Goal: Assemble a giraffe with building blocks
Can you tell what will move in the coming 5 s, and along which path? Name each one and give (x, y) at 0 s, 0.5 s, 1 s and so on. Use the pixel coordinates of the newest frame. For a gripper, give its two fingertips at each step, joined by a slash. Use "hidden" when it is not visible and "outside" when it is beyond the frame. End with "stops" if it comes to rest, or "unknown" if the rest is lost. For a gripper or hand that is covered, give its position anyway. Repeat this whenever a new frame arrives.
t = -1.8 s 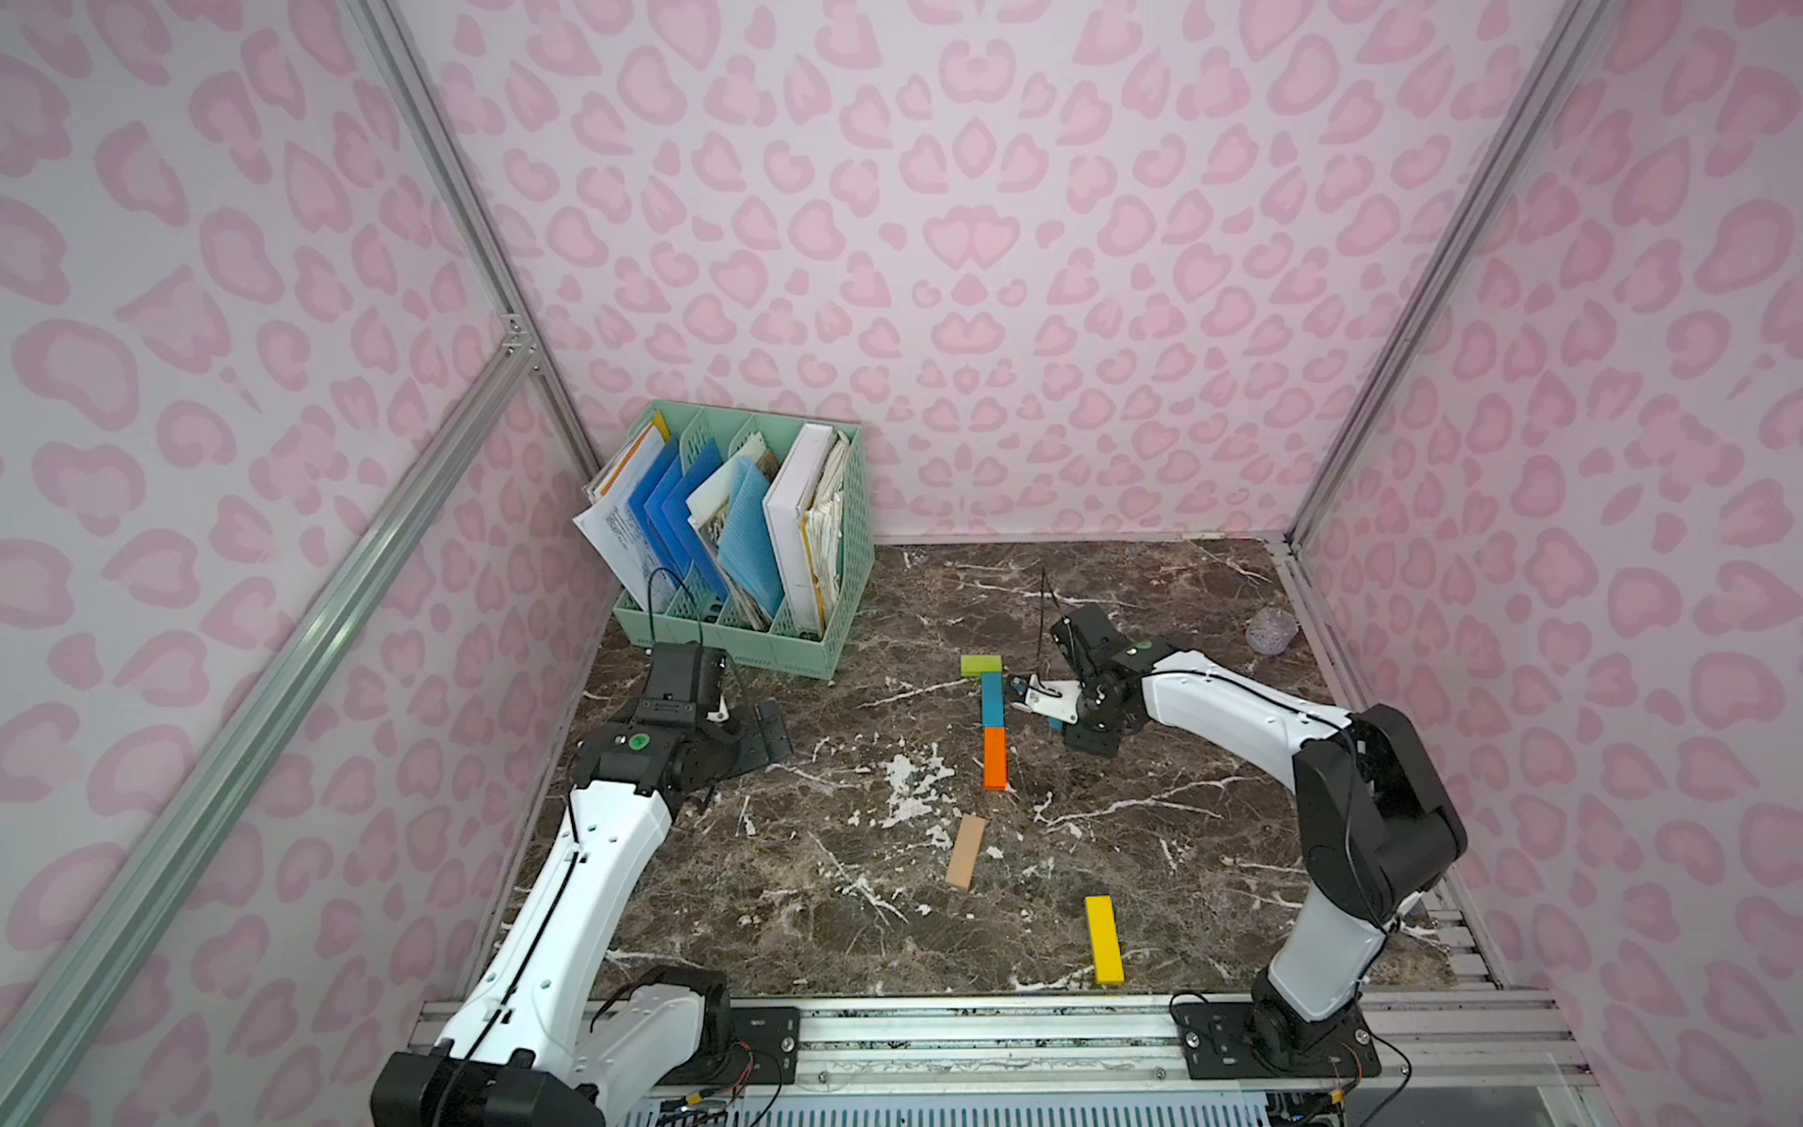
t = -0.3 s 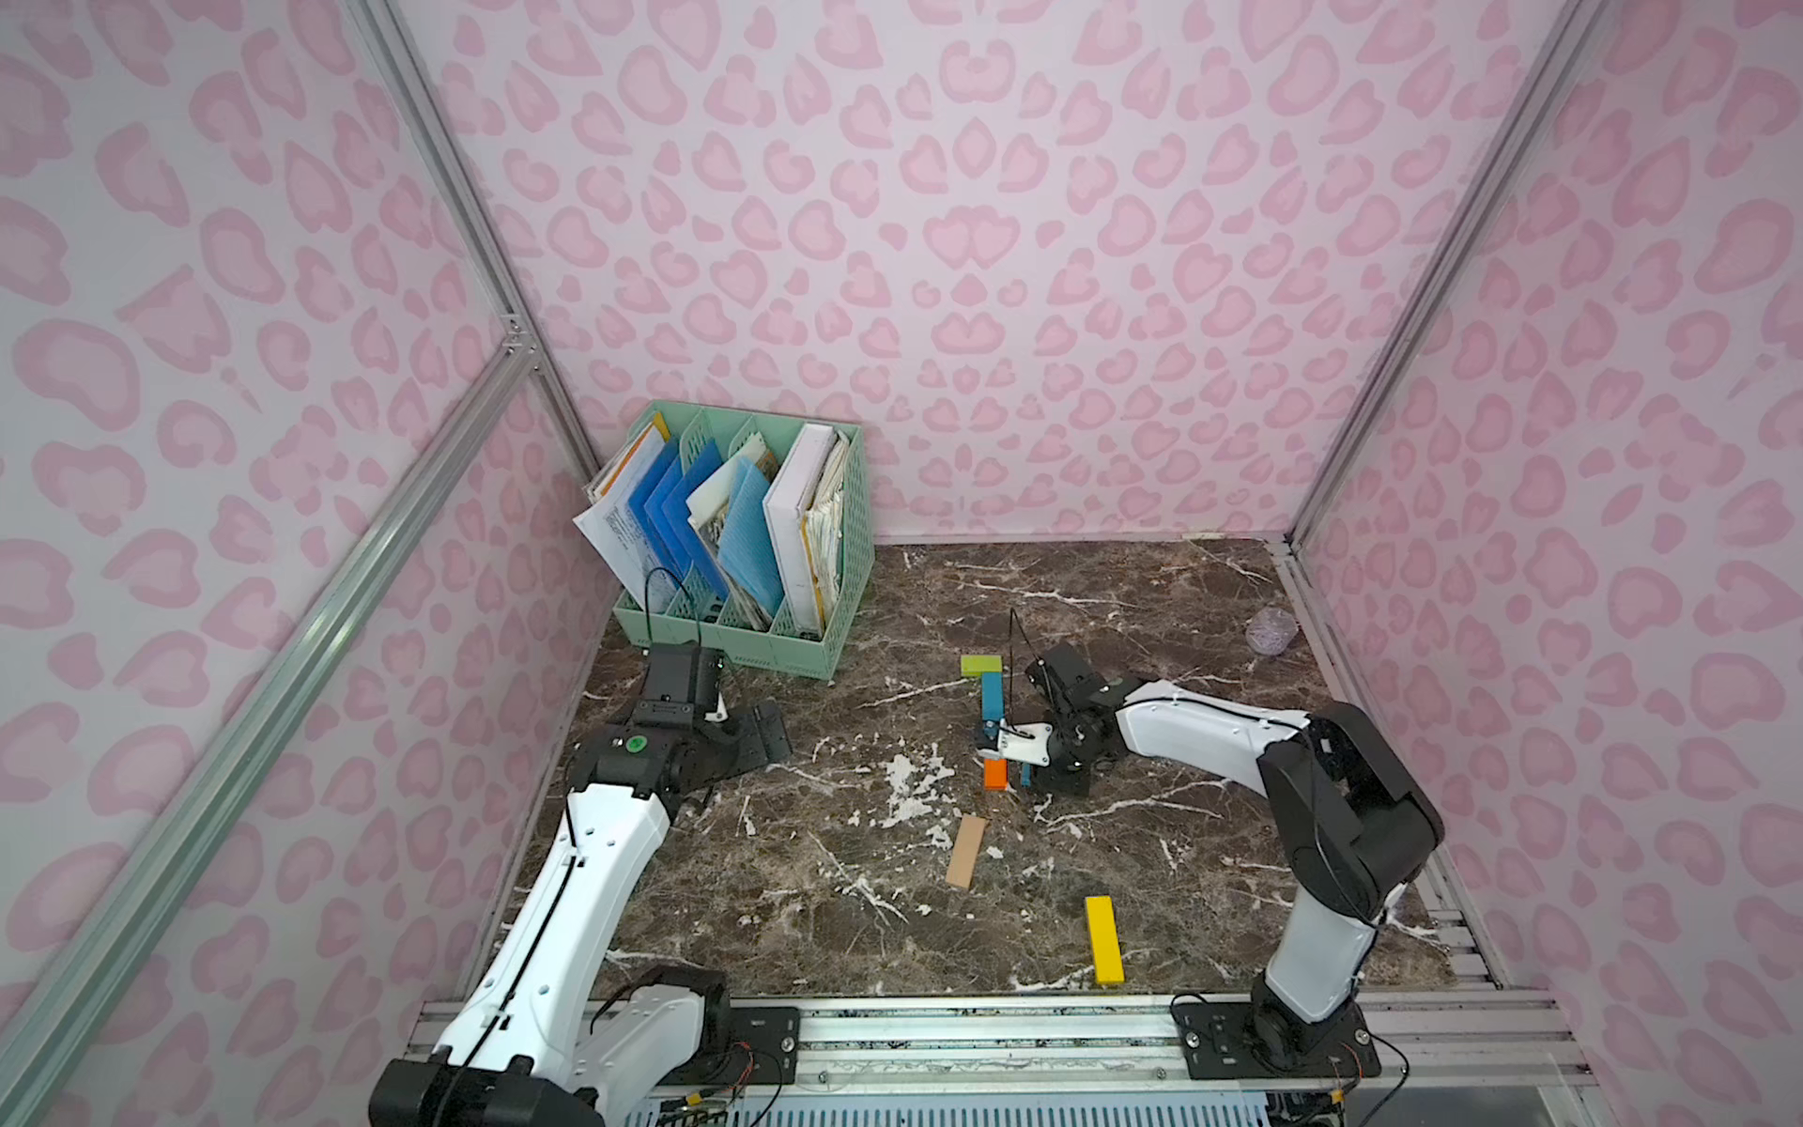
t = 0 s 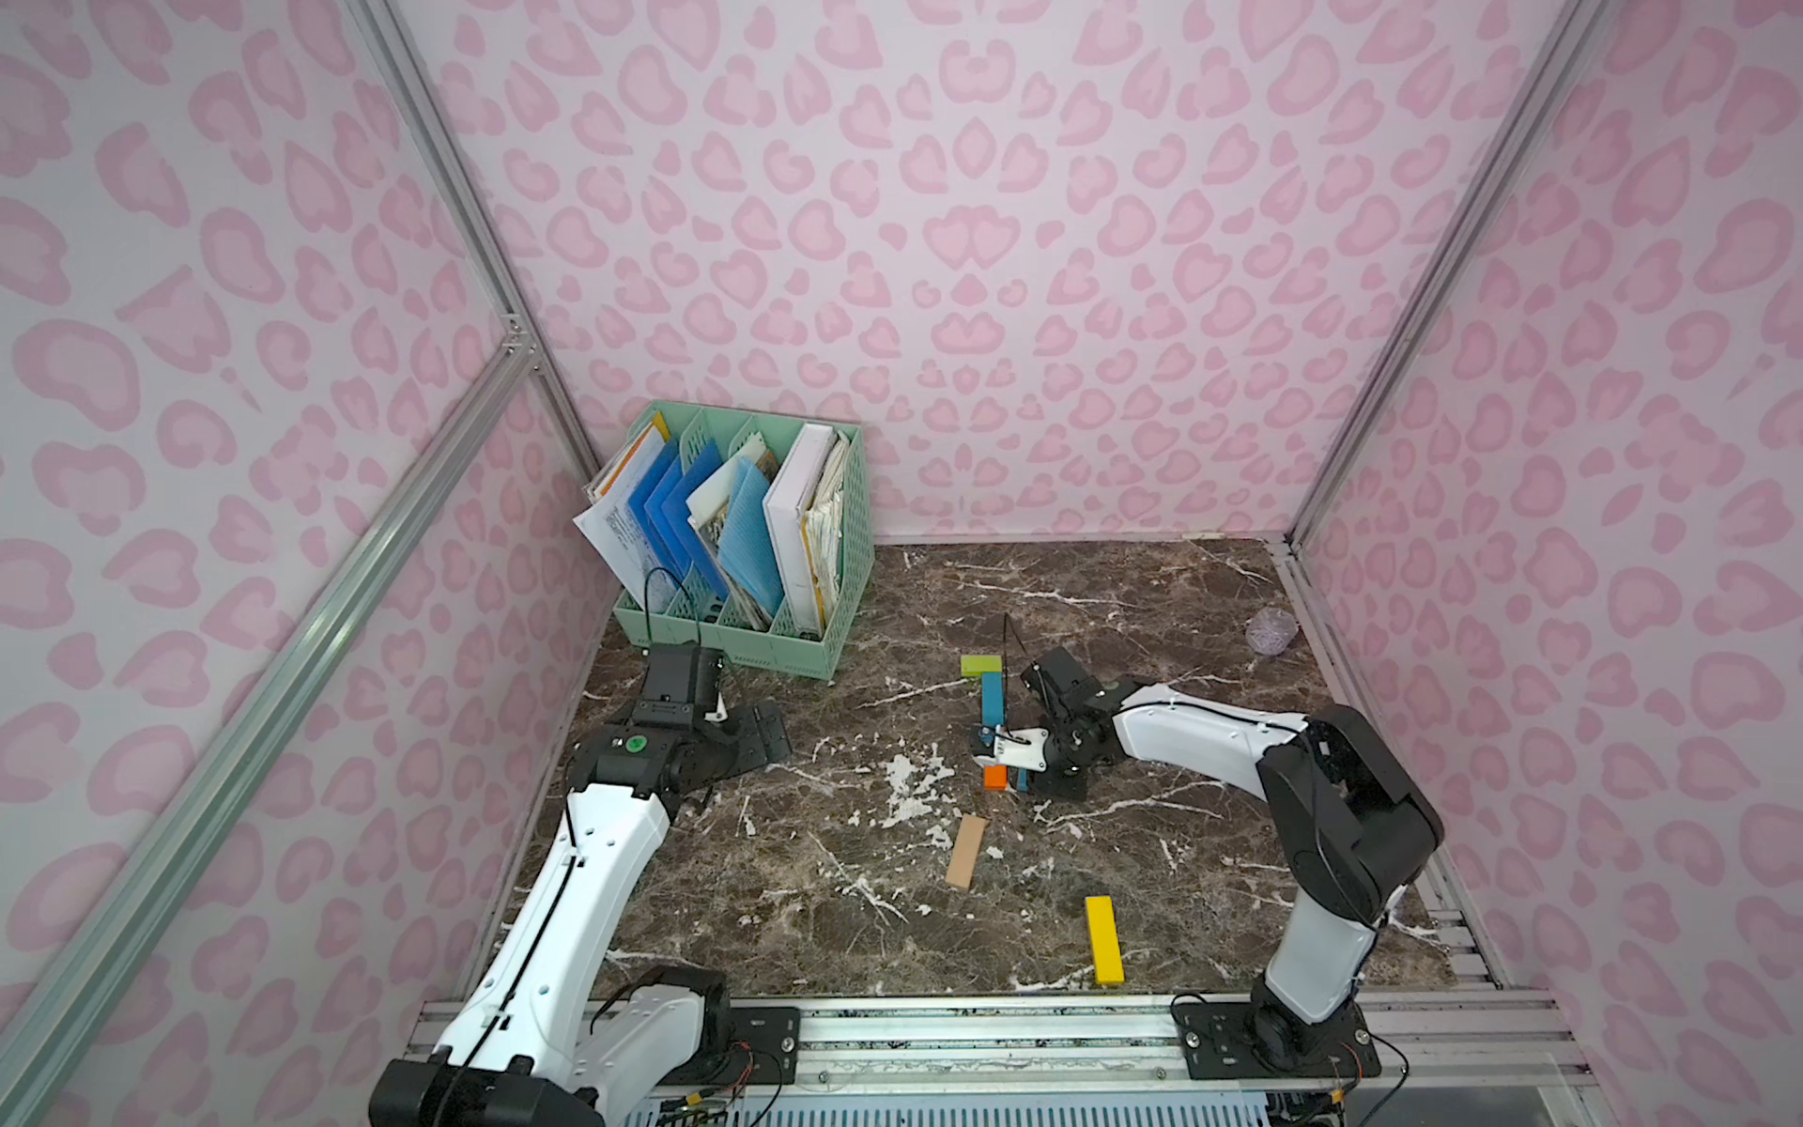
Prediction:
robot's left gripper: (707, 757)/(780, 730) (707, 757)/(780, 729) (707, 757)/(780, 729) (706, 757)/(779, 729) (706, 757)/(779, 729) (856, 762)/(923, 780) (912, 837)/(971, 871) (938, 847)/(984, 871) (957, 852)/(976, 862) (963, 839)/(982, 849) (967, 832)/(986, 841)
robot's right gripper: (1032, 792)/(1034, 773) (1025, 785)/(1026, 766) (1027, 791)/(1027, 771) (1022, 791)/(1022, 771) (1020, 810)/(1020, 752) (1014, 726)/(1066, 668) (1089, 701)/(1158, 705) (1083, 714)/(1148, 715) stops

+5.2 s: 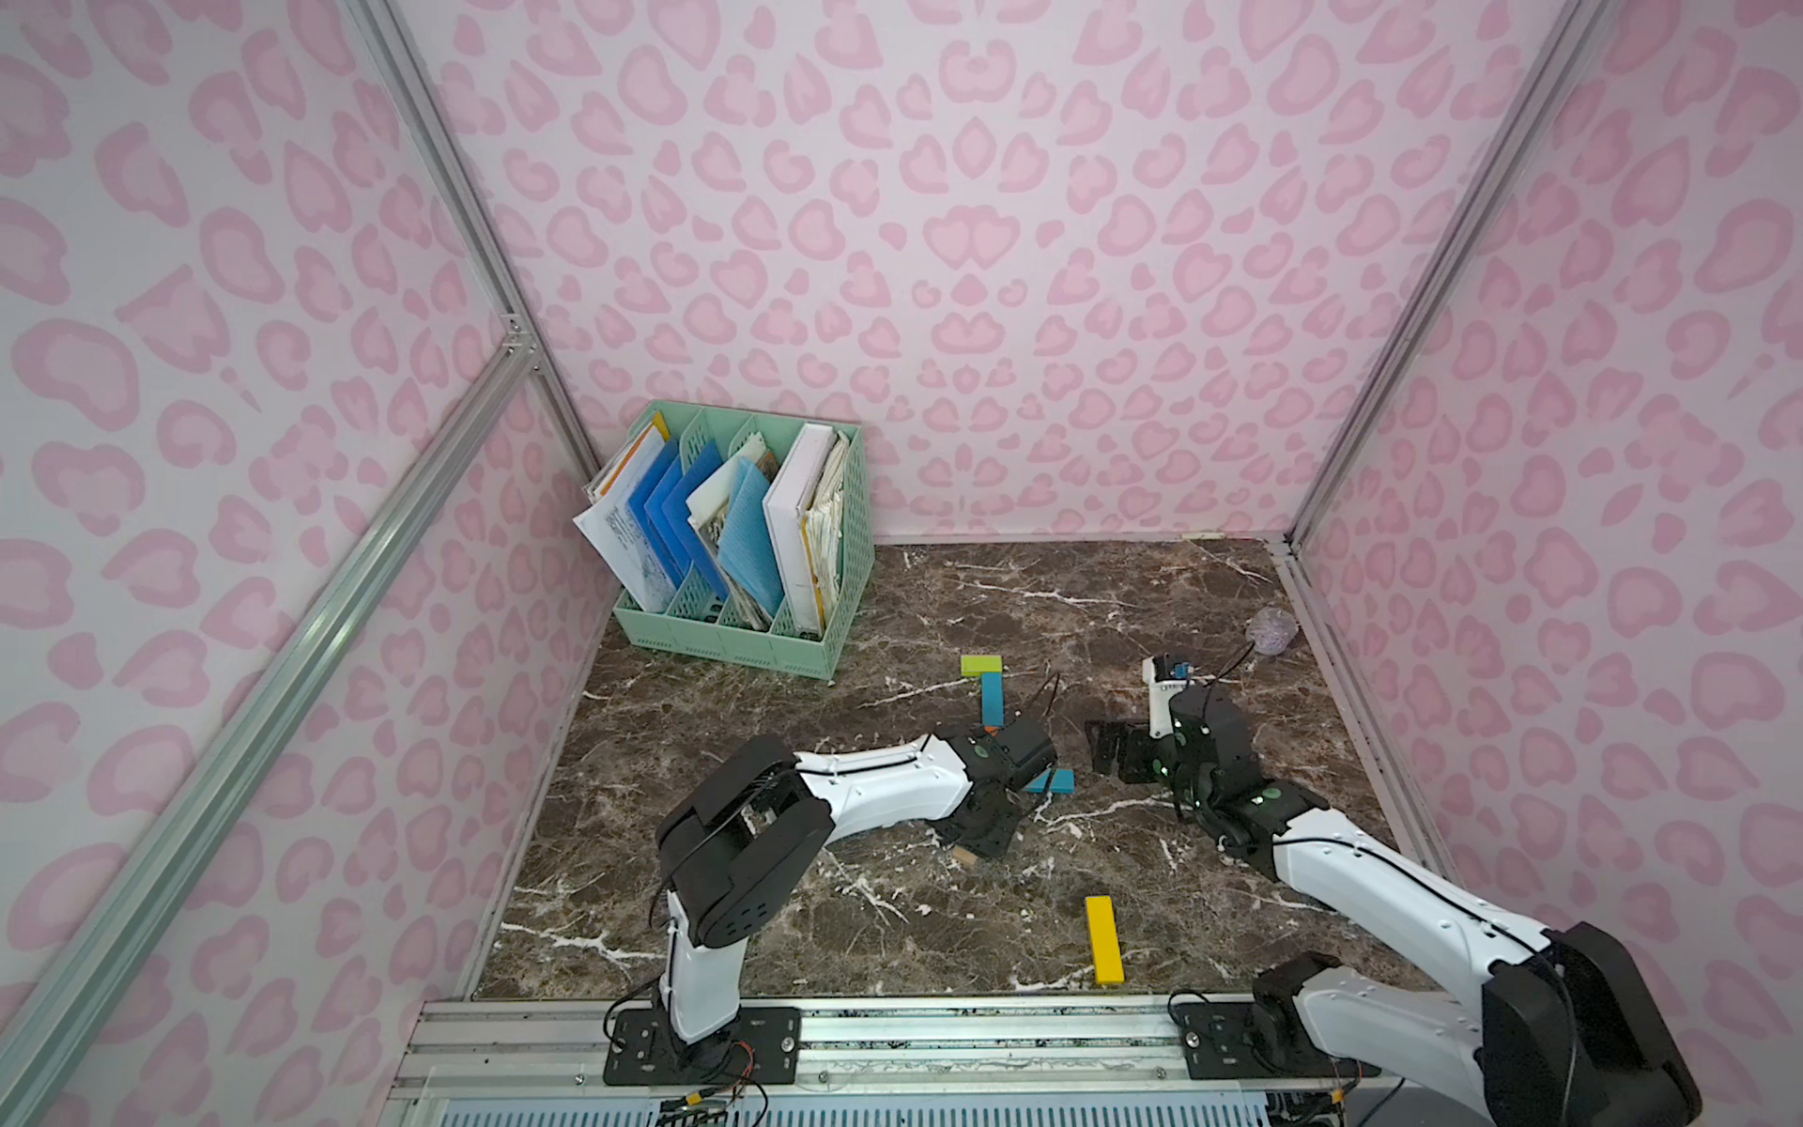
yellow block: (1104, 938) (1104, 938) (1104, 938) (1104, 938) (1104, 938) (1104, 938) (1107, 934) (1101, 900) (1079, 834) stops
robot's left gripper: (967, 831)/(986, 840) (969, 826)/(988, 835) (969, 824)/(988, 833) (964, 811)/(1007, 832) (867, 731)/(919, 741) (806, 738)/(858, 743) stops
robot's right gripper: (1087, 725)/(1153, 724) (1085, 725)/(1151, 724) (1084, 727)/(1149, 725) (1075, 725)/(1140, 721) (1035, 823)/(1092, 813) (1066, 931)/(1128, 929) (1092, 940)/(1131, 942) (1092, 905)/(1115, 903) (1069, 846)/(1090, 841) stops

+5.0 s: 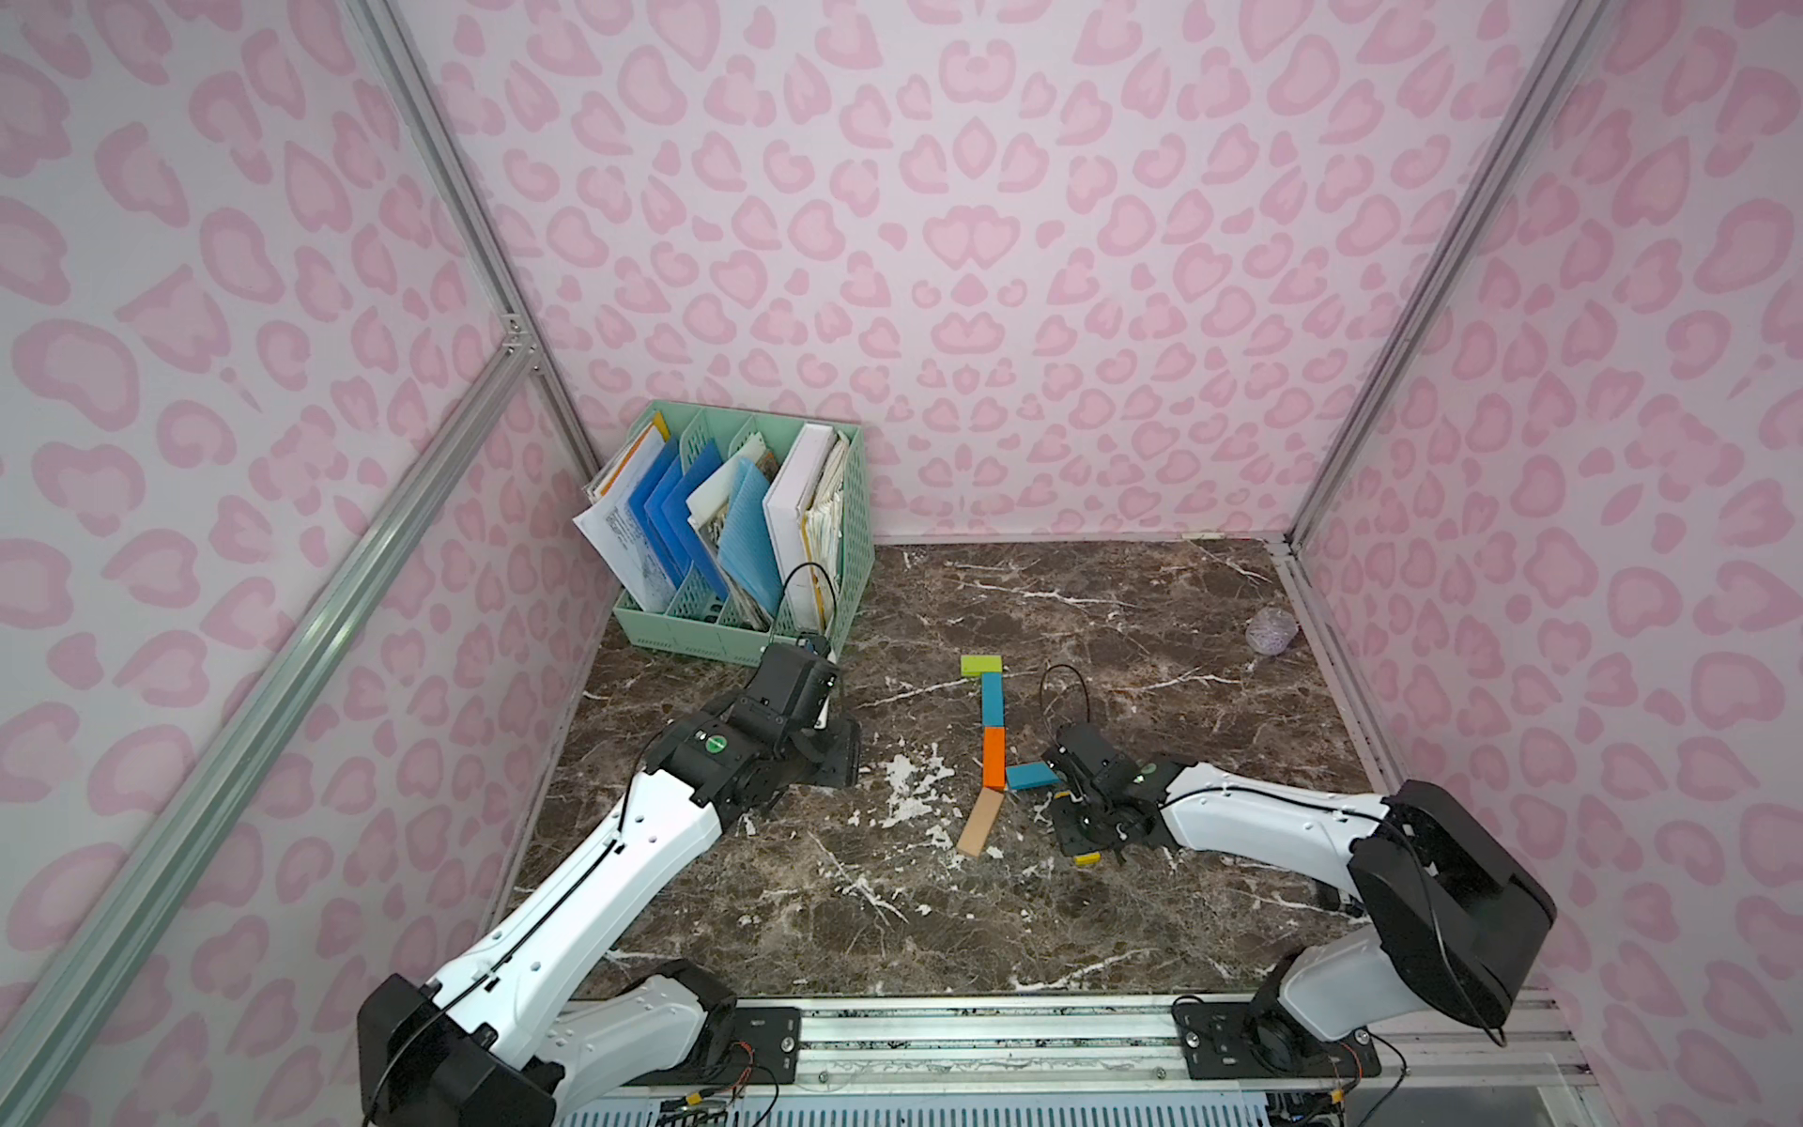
robot's right gripper: (1064, 834)/(1085, 829) (1040, 745)/(1087, 743) (1052, 735)/(1095, 736) (1044, 751)/(1086, 750) (1037, 753)/(1080, 751) (1032, 764)/(1073, 763) (1029, 742)/(1077, 740) (1037, 809)/(1097, 782) (1030, 817)/(1089, 788) (1026, 809)/(1088, 788) (1022, 803)/(1084, 787)

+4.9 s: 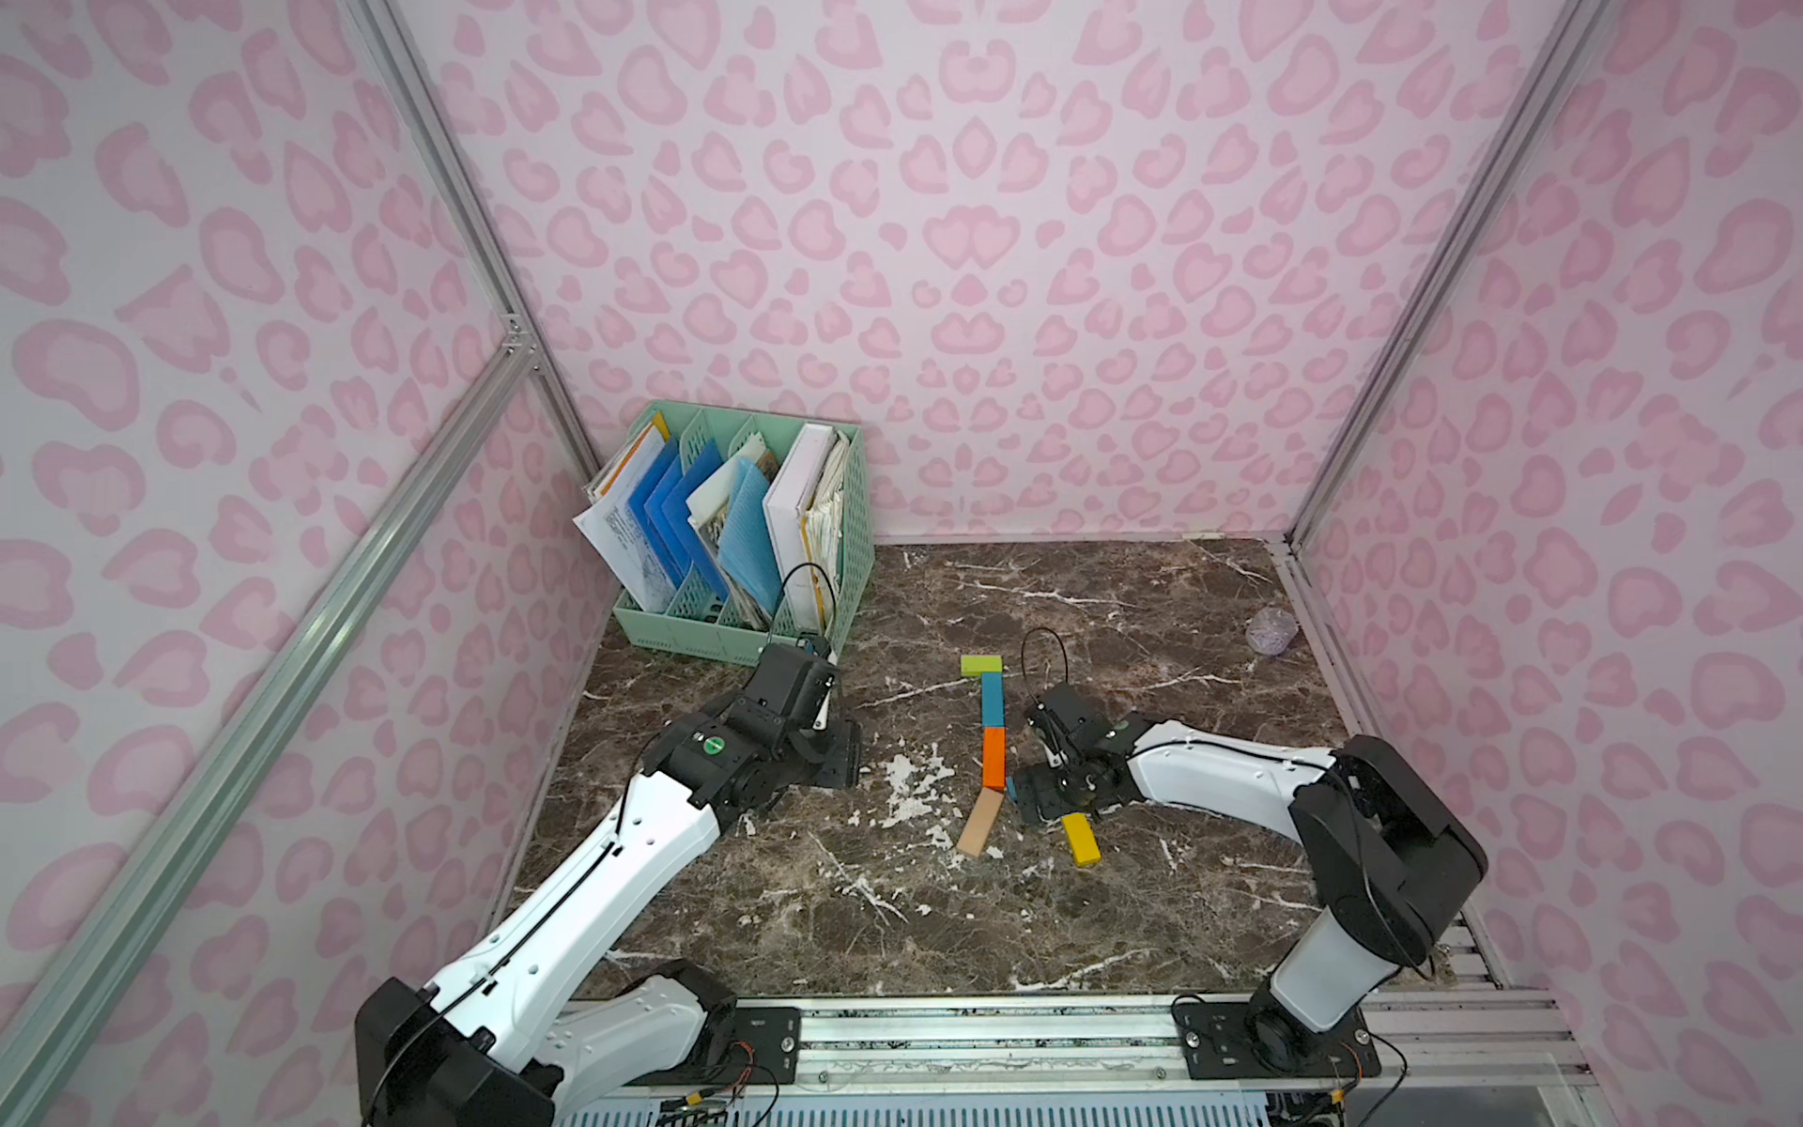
robot's left gripper: (808, 742)/(860, 747) (808, 742)/(859, 747) (808, 742)/(859, 747) (808, 742)/(860, 747) (808, 742)/(859, 747) (808, 742)/(859, 747) (809, 743)/(860, 748) (809, 743)/(860, 748) (809, 743)/(860, 748) (809, 743)/(860, 748) (695, 691)/(775, 673)
robot's right gripper: (1023, 803)/(1085, 787) (1019, 797)/(1082, 783) (1017, 794)/(1080, 782) (1012, 797)/(1074, 784) (1029, 762)/(1088, 763) (1036, 785)/(1093, 782) (1084, 851)/(1141, 845) (1094, 871)/(1155, 868) (1091, 867)/(1152, 866) (1083, 870)/(1144, 866) (1177, 710)/(1254, 721)

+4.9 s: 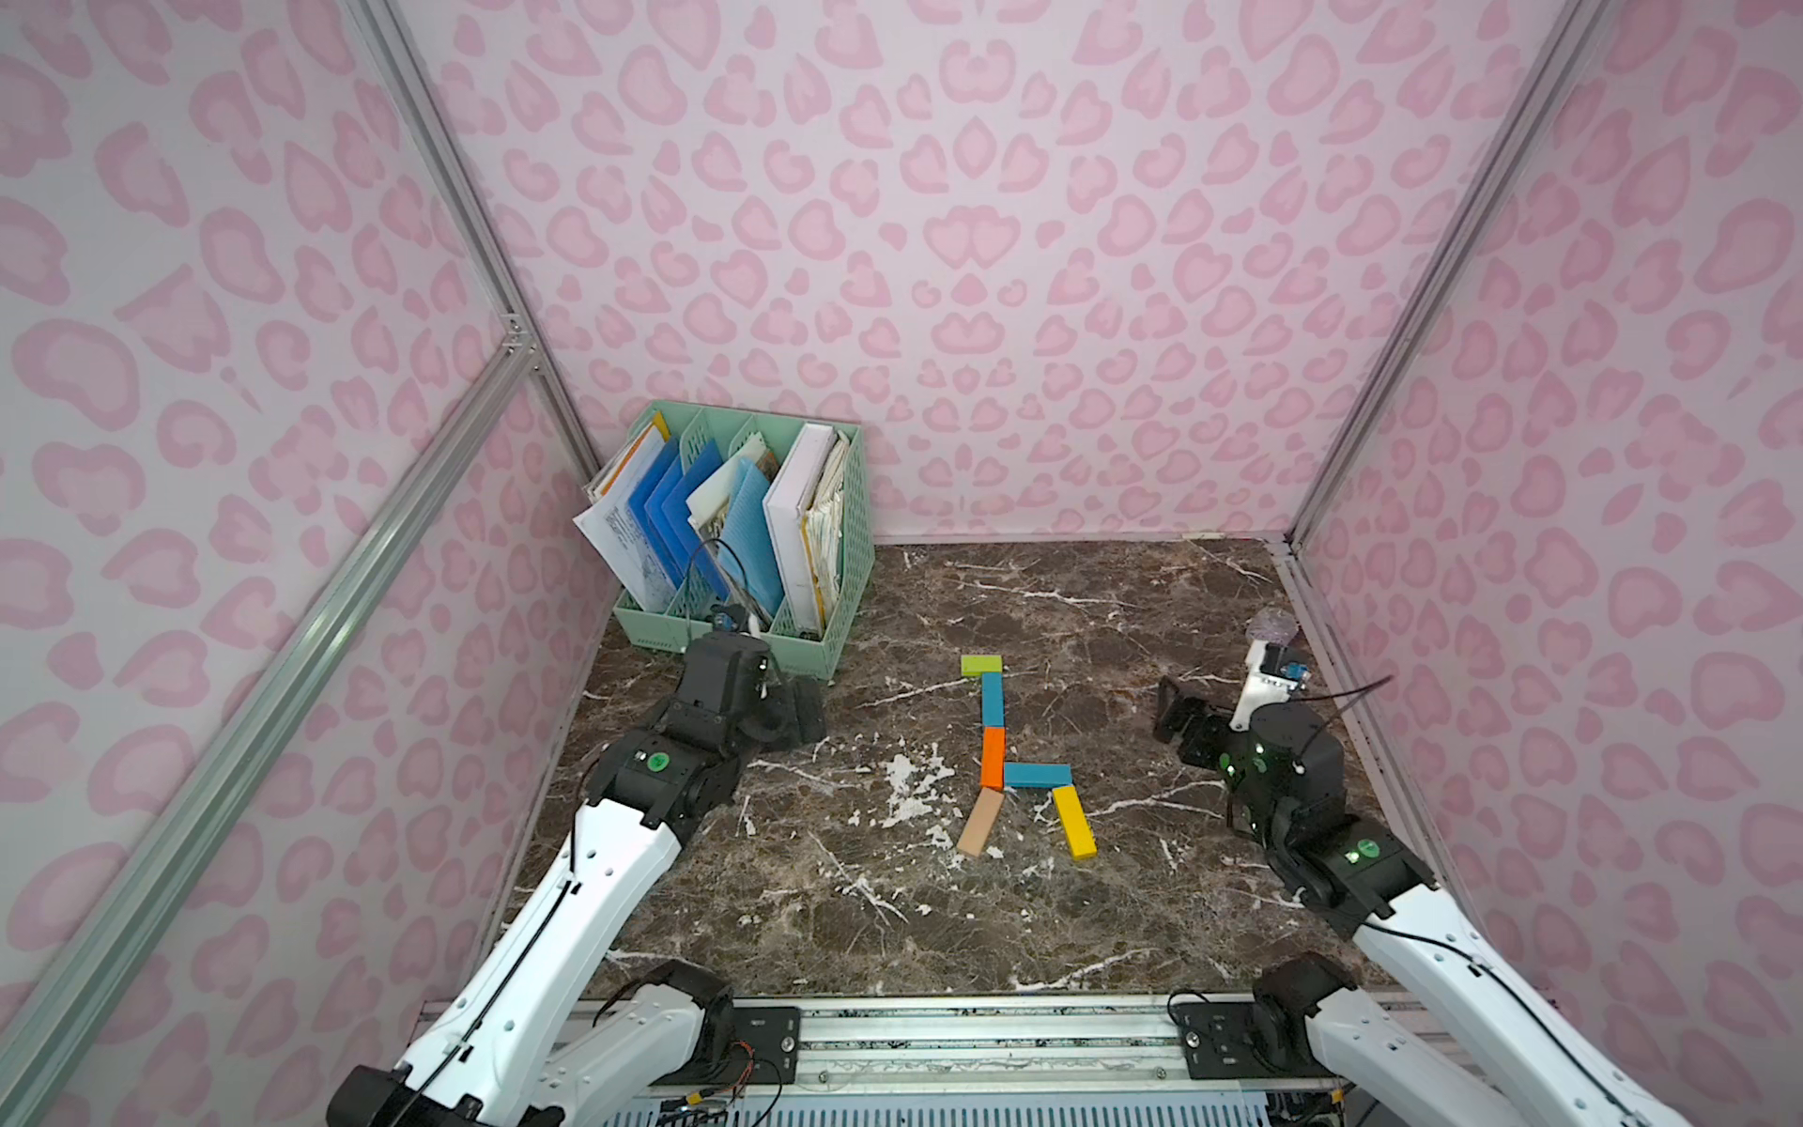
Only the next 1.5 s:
robot's left gripper: (738, 703)/(816, 693) (683, 709)/(757, 705) (709, 716)/(775, 714) (705, 697)/(772, 694)
robot's right gripper: (1156, 687)/(1229, 704) (1235, 710)/(1316, 728) (1206, 691)/(1280, 695) (1200, 680)/(1275, 683)

